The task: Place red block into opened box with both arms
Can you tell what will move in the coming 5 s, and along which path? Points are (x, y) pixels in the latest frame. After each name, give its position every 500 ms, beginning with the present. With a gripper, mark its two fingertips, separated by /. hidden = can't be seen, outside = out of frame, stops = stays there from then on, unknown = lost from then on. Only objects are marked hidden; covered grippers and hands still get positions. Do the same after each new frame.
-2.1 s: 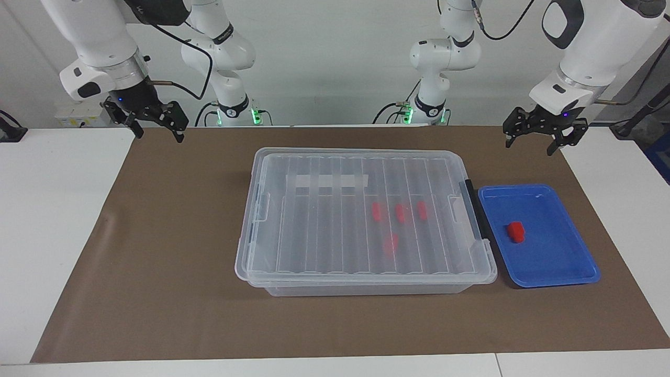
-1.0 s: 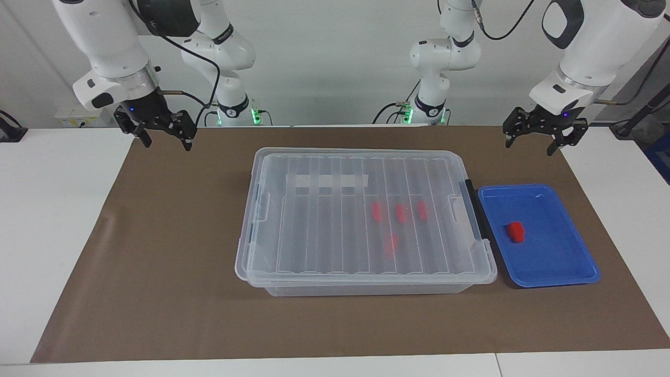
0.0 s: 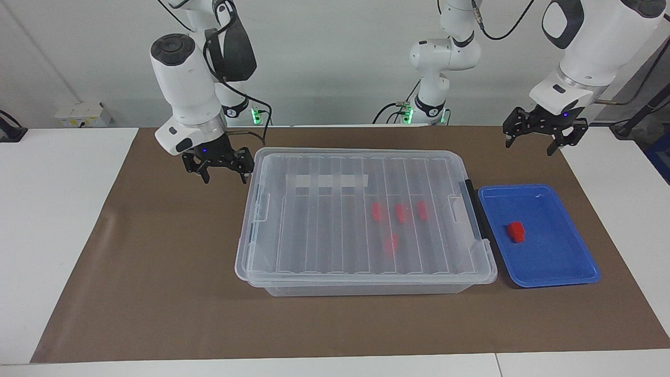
clear plastic lid: (361, 213) (361, 213) (361, 213) (359, 213) (347, 213) (323, 212) (295, 211) (272, 209) stops
robot's left gripper: (511, 145)/(549, 151) (511, 145)/(549, 151) (511, 145)/(549, 151) (511, 143)/(550, 150) (526, 146)/(565, 150) (535, 172)/(575, 175) (544, 213)/(583, 216) (550, 241)/(583, 241) (527, 245)/(557, 243) (515, 235)/(541, 232) (511, 232)/(534, 229)
robot's right gripper: (209, 181)/(244, 181) (218, 199)/(252, 199) (225, 203)/(258, 203) (223, 204)/(257, 204) (207, 207)/(240, 207) (183, 211)/(217, 209) (156, 209)/(192, 205) (134, 208)/(170, 200) (134, 206)/(170, 197) (136, 189)/(174, 181) (133, 161)/(171, 162)

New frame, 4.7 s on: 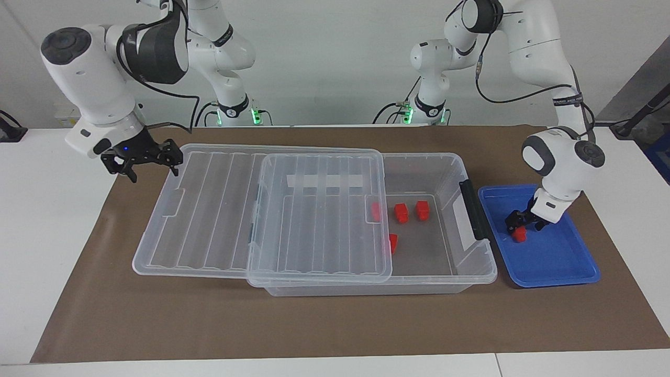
red block: (519, 232) (518, 233) (519, 229) (534, 208) (496, 196) (446, 206) (436, 224) (429, 238) (425, 247) stops
robot's left gripper: (513, 233)/(539, 229) (510, 233)/(526, 231) (510, 233)/(520, 232) (534, 203)/(545, 202) (491, 194)/(503, 192) (436, 202)/(449, 201) (429, 225)/(440, 224) (422, 239)/(433, 238) (418, 250)/(429, 249) (418, 250)/(428, 249) (411, 249)/(436, 246)
robot's right gripper: (136, 179)/(175, 174) (135, 155)/(173, 158) (141, 143)/(179, 147) (145, 140)/(182, 145) (146, 140)/(184, 144) (147, 140)/(184, 144) (147, 140)/(185, 144) (146, 141)/(184, 146) (145, 143)/(183, 148) (140, 148)/(177, 152) (131, 169)/(158, 174)

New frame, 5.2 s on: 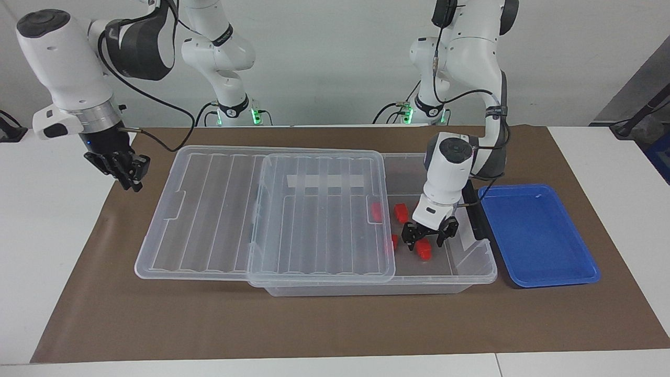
clear plastic lid: (270, 212) (270, 212) (270, 212) (270, 212) (283, 212) (309, 213) (335, 213) (350, 213) (360, 213) stops
robot's left gripper: (412, 249)/(438, 245) (409, 229)/(436, 223) (433, 187)/(466, 178) (506, 131)/(546, 128) (509, 112)/(547, 111) (501, 118)/(538, 119) (516, 108)/(555, 108) (506, 124)/(544, 125) (509, 132)/(545, 133) stops
robot's right gripper: (128, 186)/(139, 189) (126, 217)/(127, 217) (130, 231)/(131, 231) (138, 233)/(139, 233) (157, 236)/(157, 236) (187, 236)/(187, 236) (212, 234)/(213, 233) (230, 231)/(230, 231) (240, 228)/(240, 228) (243, 228)/(243, 228) (242, 222)/(242, 222)

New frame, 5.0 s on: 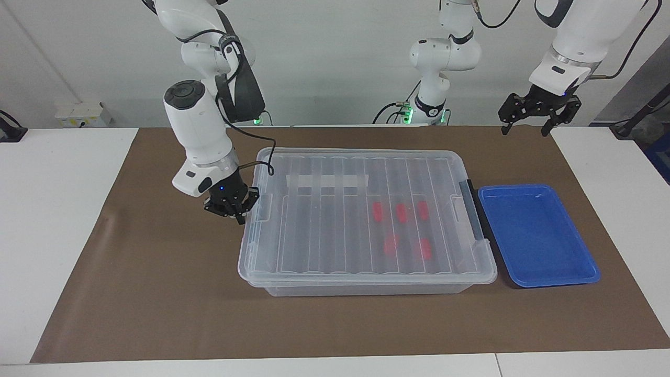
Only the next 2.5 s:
robot's right gripper: (241, 222)/(241, 222) (202, 204)/(213, 204) (155, 172)/(191, 173) (136, 149)/(174, 152) (135, 144)/(172, 147) (140, 142)/(177, 145)

